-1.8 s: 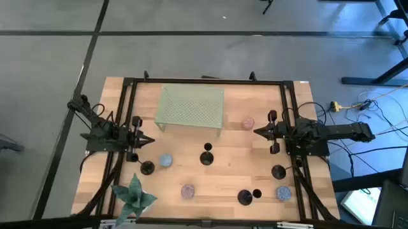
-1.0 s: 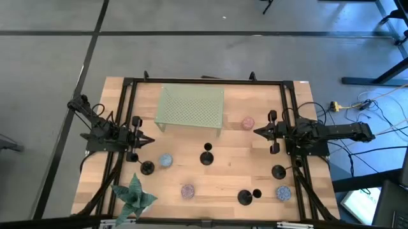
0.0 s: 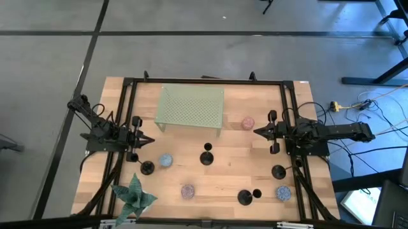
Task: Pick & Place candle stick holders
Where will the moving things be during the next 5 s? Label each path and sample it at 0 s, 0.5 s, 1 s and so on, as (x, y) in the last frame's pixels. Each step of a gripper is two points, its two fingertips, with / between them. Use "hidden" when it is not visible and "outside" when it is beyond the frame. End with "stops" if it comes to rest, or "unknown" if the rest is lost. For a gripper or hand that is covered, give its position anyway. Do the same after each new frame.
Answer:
robot's left gripper: (154, 141)/(154, 141) (154, 141)/(154, 141) (154, 141)/(154, 141) (154, 141)/(154, 141) (154, 141)/(154, 141) (154, 141)/(154, 141) (154, 141)/(154, 141) (154, 141)/(154, 141) (154, 140)/(154, 141) (150, 136)/(150, 137) (137, 129)/(135, 135)
robot's right gripper: (254, 131)/(254, 131) (254, 131)/(254, 131) (254, 131)/(254, 131) (254, 131)/(254, 131) (254, 131)/(254, 131) (254, 131)/(254, 131) (254, 131)/(254, 131) (254, 131)/(254, 131) (255, 128)/(255, 128) (256, 128)/(256, 127) (260, 125)/(260, 124)

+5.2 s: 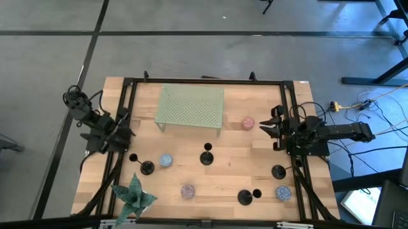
black candlestick holder: (142, 164) (142, 164) (143, 164) (142, 164) (142, 164) (143, 164) (143, 164) (144, 163) (147, 158) (152, 136) (157, 104)
robot's left gripper: (136, 137)/(131, 144) (136, 154)/(130, 160) (139, 154)/(132, 161) (140, 153)/(132, 161) (138, 154)/(130, 163) (141, 154)/(134, 163) (143, 155)/(136, 163) (142, 158)/(138, 162) (138, 150)/(134, 155) (143, 127)/(141, 133) (147, 86)/(149, 92)

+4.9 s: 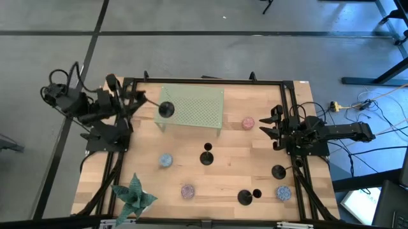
black candlestick holder: (156, 106) (161, 95) (165, 85) (168, 83) (172, 81) (174, 82) (174, 81) (173, 81) (172, 80) (170, 81) (168, 81)
robot's left gripper: (146, 92)/(148, 98) (158, 75)/(161, 80) (164, 66)/(167, 70) (171, 66)/(174, 69) (174, 63)/(176, 67) (175, 66)/(178, 70) (171, 66)/(174, 70) (170, 65)/(174, 69) (165, 63)/(168, 67) stops

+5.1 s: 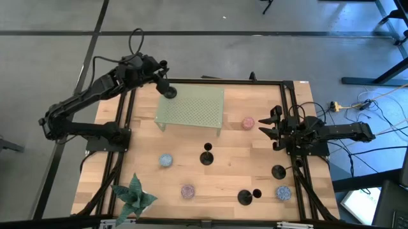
robot's left gripper: (165, 65)/(168, 69) (164, 64)/(168, 69) (161, 63)/(167, 70) (156, 79)/(160, 88) (159, 112)/(156, 121) (172, 134)/(168, 144) (188, 140)/(186, 150) (200, 142)/(199, 152) (203, 140)/(203, 149) (207, 142)/(207, 151) (207, 140)/(208, 150)
robot's right gripper: (259, 128)/(259, 121) (259, 128)/(259, 121) (259, 128)/(259, 121) (259, 128)/(259, 121) (259, 128)/(259, 121) (259, 128)/(259, 121) (259, 128)/(259, 121) (260, 127)/(259, 121) (248, 129)/(247, 123) (242, 131)/(241, 125) (242, 131)/(241, 124)

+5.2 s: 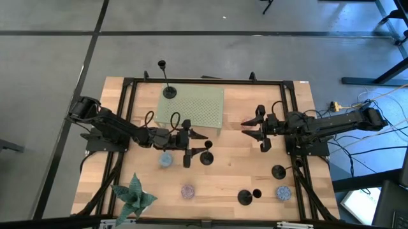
black candlestick holder: (207, 153) (207, 154) (207, 154) (207, 153) (208, 152) (206, 150) (197, 137) (191, 109) (186, 90) (185, 87) (185, 85)
robot's left gripper: (208, 138)/(208, 148) (208, 140)/(208, 150) (208, 139)/(208, 150) (208, 140)/(208, 148) (209, 141)/(209, 146) (204, 140)/(203, 145) (185, 124)/(184, 130) (180, 90)/(182, 95) (180, 76)/(182, 81) (184, 74)/(187, 77) (183, 70)/(186, 74)

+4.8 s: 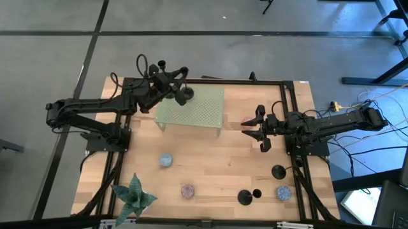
robot's left gripper: (183, 70)/(186, 74) (182, 71)/(186, 75) (182, 70)/(186, 73) (183, 71)/(187, 75) (182, 70)/(187, 75) (181, 69)/(187, 75) (180, 66)/(187, 72) (179, 63)/(185, 70) (181, 92)/(182, 102) (181, 125)/(178, 135) (180, 129)/(176, 139)
robot's right gripper: (242, 131)/(241, 124) (242, 131)/(241, 124) (242, 131)/(241, 124) (242, 131)/(241, 124) (242, 131)/(241, 124) (242, 131)/(241, 124) (242, 131)/(241, 124) (242, 131)/(241, 124) (242, 131)/(241, 125) (248, 157)/(244, 150) (245, 171)/(239, 165)

